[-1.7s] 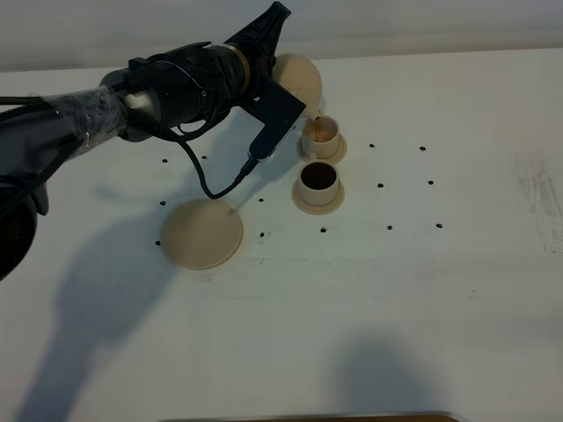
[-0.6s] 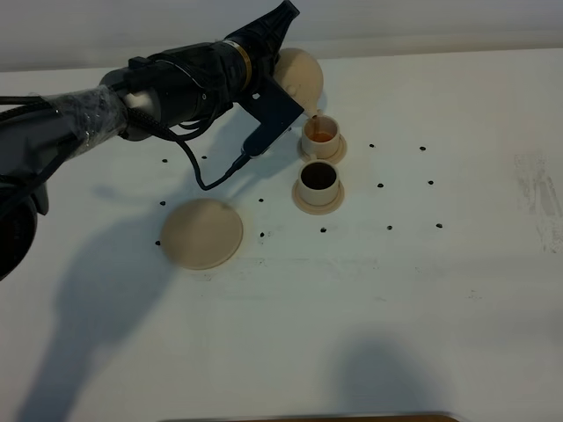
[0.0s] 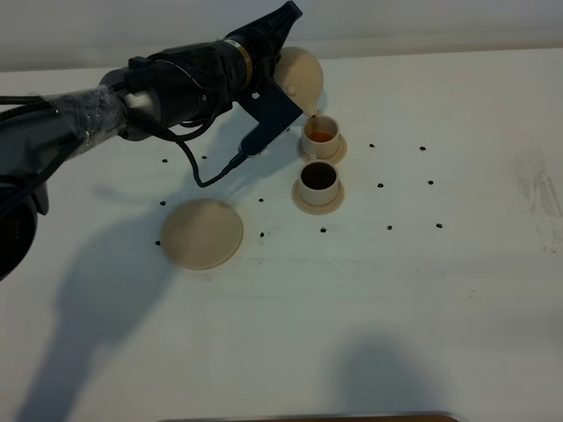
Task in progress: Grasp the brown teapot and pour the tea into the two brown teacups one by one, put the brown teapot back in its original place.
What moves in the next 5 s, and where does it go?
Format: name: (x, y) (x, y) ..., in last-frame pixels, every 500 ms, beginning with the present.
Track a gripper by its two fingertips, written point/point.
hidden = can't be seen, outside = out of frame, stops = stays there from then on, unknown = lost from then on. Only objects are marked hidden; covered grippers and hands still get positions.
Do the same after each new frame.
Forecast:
brown teapot: (296, 76) (298, 70) (301, 68) (305, 68) (307, 61) stops
black robot gripper: (270, 65)/(277, 57) (272, 59)/(280, 51) (275, 57)/(282, 49) (280, 55)/(288, 47) (281, 49)/(289, 41) stops

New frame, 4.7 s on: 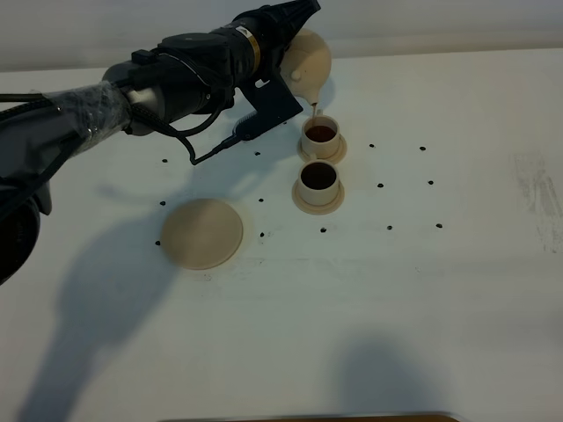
brown teapot: (304, 60) (305, 61) (306, 63) (306, 64) (305, 69) (304, 77) (289, 71) (261, 81) (242, 105) (236, 131) (242, 157)
black robot gripper: (281, 46)/(289, 39) (281, 47)/(290, 40) (282, 48)/(291, 41) (282, 49)/(291, 42) (282, 54)/(291, 47) (280, 64)/(288, 57) (260, 66)/(266, 57) (226, 86)/(231, 87) (203, 119)/(209, 128) (195, 149)/(203, 157) (202, 172)/(210, 179)

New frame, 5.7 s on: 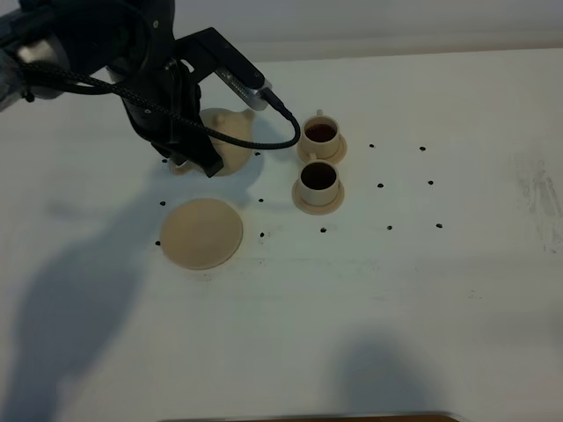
brown teapot: (217, 142) (192, 196) (184, 221) (181, 222) (182, 223) (183, 225) (185, 227) stops
black robot gripper: (174, 160)/(183, 167) (154, 220)/(165, 226) (152, 250)/(162, 255) (149, 251)/(160, 257) (151, 252)/(161, 257) (153, 253)/(164, 258) (156, 255)/(166, 259) (148, 251)/(175, 263) (137, 246)/(187, 268) (128, 232)/(181, 255) (109, 218)/(163, 239)

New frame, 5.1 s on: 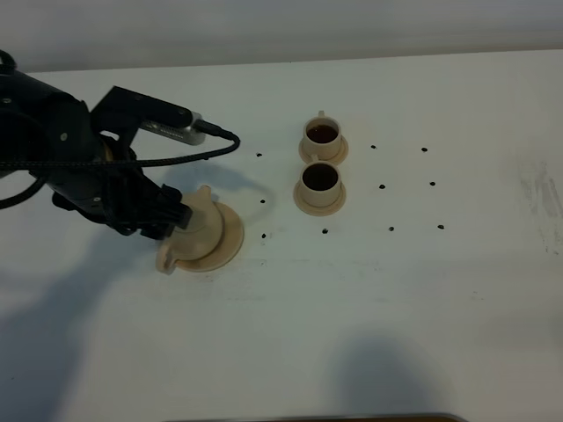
black robot gripper: (105, 215)/(159, 236) (48, 188)/(105, 205) (0, 180)/(33, 197) outside outside outside outside outside outside outside outside

